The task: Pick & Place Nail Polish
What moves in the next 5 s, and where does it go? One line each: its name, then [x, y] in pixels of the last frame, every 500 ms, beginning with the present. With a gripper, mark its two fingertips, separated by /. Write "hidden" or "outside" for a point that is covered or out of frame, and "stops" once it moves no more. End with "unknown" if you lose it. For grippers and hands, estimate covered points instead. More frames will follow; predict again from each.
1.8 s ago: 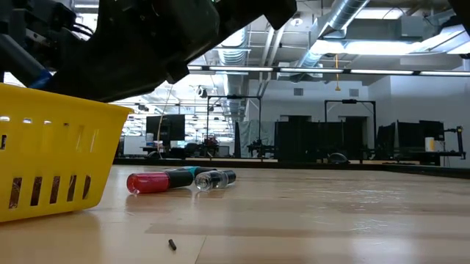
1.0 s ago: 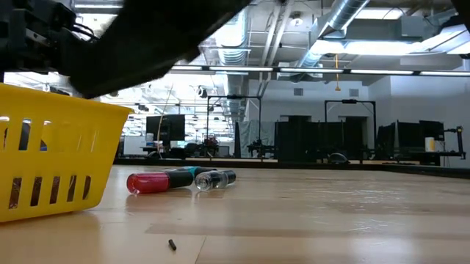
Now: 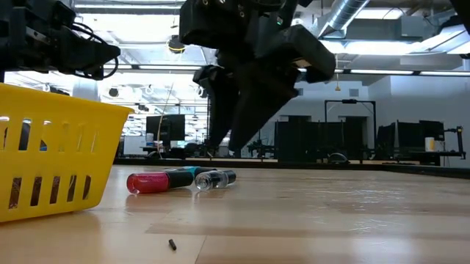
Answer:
clear nail polish bottle: [215, 179] [215, 179] [215, 179] [213, 180] [209, 179] [205, 178] [205, 178] [204, 178] [209, 179] [227, 169] [213, 102]
beige nail polish bottle: [181, 175] [181, 175] [181, 175] [180, 175] [174, 176] stops
robot's right gripper: [248, 127]/[228, 123] [236, 125]/[217, 120] [236, 137]/[217, 131] [247, 155]/[230, 149] [239, 152]/[235, 150] [240, 146]/[239, 146] [240, 147]/[230, 143] [238, 172]/[228, 165] [243, 177]/[241, 175] [269, 169]/[266, 168] [247, 104]/[244, 105]

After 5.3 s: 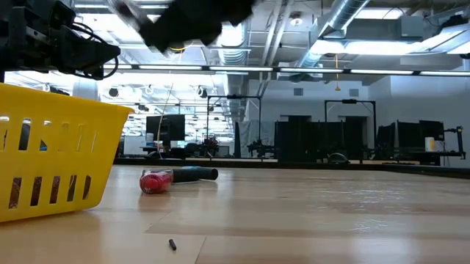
clear nail polish bottle: [137, 19] hidden hidden [15, 56] [23, 68] hidden hidden hidden hidden hidden hidden
robot's right gripper: [175, 38]/[174, 40] outside [61, 15]/[63, 19] [74, 73]/[76, 75] [100, 97]/[100, 98] [115, 80]/[111, 82] [242, 128]/[235, 120] [216, 144]/[205, 130] [205, 137]/[195, 129] [198, 151]/[190, 144] [199, 163]/[195, 160]

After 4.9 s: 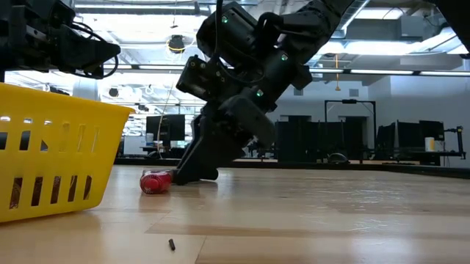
beige nail polish bottle: [170, 176] [158, 157] [147, 138] hidden hidden hidden hidden hidden hidden hidden hidden
robot's right gripper: [199, 163]/[194, 159] [199, 163]/[197, 161] [184, 141]/[183, 139] [123, 63]/[124, 63] outside outside/[74, 7] outside outside/[4, 83] outside/[10, 103] outside/[4, 105] outside

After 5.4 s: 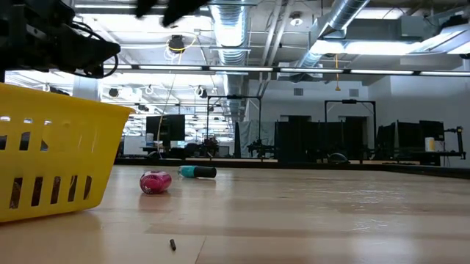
teal nail polish bottle: [197, 172] [197, 172] [197, 172] [197, 172] [197, 172] [197, 172] [197, 172] [192, 171] [184, 159] [166, 101] [128, 57]
robot's right gripper: outside/[157, 3] [249, 40]/[257, 32] [216, 126]/[227, 114] [239, 93]/[243, 85] [267, 44]/[270, 49] [225, 99]/[234, 99] [206, 143]/[216, 139] [209, 164]/[214, 161] [206, 156]/[208, 155] [189, 96]/[191, 97] outside

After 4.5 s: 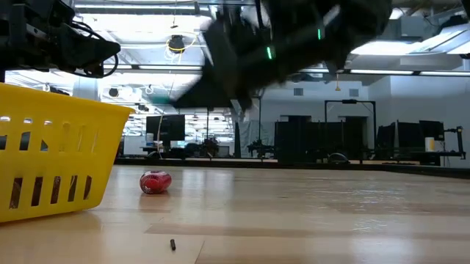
teal nail polish bottle: [166, 101] [128, 57] [90, 12] hidden hidden hidden hidden hidden hidden hidden hidden
robot's right gripper: [189, 96]/[191, 97] outside outside [46, 18]/[59, 26] outside/[8, 73] outside/[16, 83] outside/[9, 115] outside/[18, 120] outside/[115, 15] outside [262, 53]/[268, 55]

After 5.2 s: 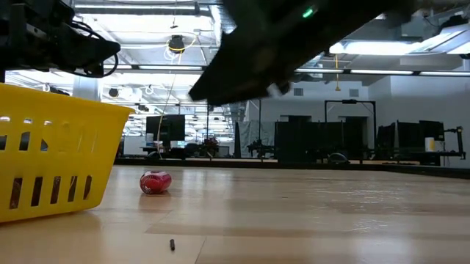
red nail polish bottle: [156, 183] [156, 183] [169, 182] [233, 182] [264, 183] [294, 183] [294, 183] [294, 183] [293, 183] [296, 181] [204, 70]
robot's right gripper: [213, 73]/[224, 75] [160, 128]/[175, 125] [182, 151]/[196, 146] [225, 173]/[235, 164] [249, 178]/[258, 168] [282, 113]/[287, 105] [295, 113]/[306, 113] [275, 155]/[295, 151] [289, 177]/[302, 172] [290, 170]/[299, 166] [222, 80]/[232, 83]

